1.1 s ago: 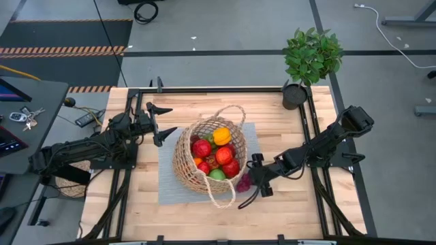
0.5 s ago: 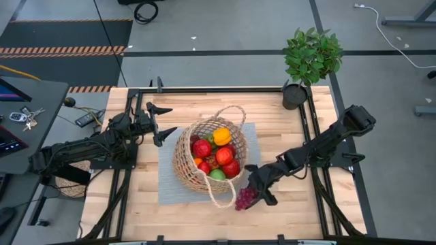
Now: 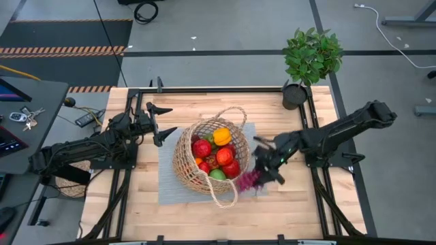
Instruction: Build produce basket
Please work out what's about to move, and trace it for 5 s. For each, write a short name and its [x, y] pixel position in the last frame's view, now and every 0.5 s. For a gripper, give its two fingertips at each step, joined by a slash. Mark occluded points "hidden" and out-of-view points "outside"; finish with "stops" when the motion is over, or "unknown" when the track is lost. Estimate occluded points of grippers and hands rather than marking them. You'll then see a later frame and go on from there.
purple grape bunch: [248, 181] [255, 164] [241, 154] [226, 143] [219, 142] [213, 149] stops
robot's left gripper: [173, 109]/[178, 127] [173, 109]/[178, 127] [173, 109]/[178, 127] [173, 109]/[178, 127] [173, 109]/[178, 127] [173, 109]/[178, 127] [173, 109]/[178, 127] [173, 109]/[178, 127] [173, 110]/[177, 128] [173, 125]/[175, 142] [172, 125]/[174, 143]
robot's right gripper: [253, 186]/[250, 181] [260, 170]/[252, 165] [253, 157]/[246, 150] [228, 146]/[228, 135] [220, 141]/[222, 130] [217, 156]/[217, 145] [223, 153]/[223, 134] [250, 153]/[250, 135] [267, 153]/[265, 137] [270, 151]/[268, 137] [270, 151]/[268, 138]

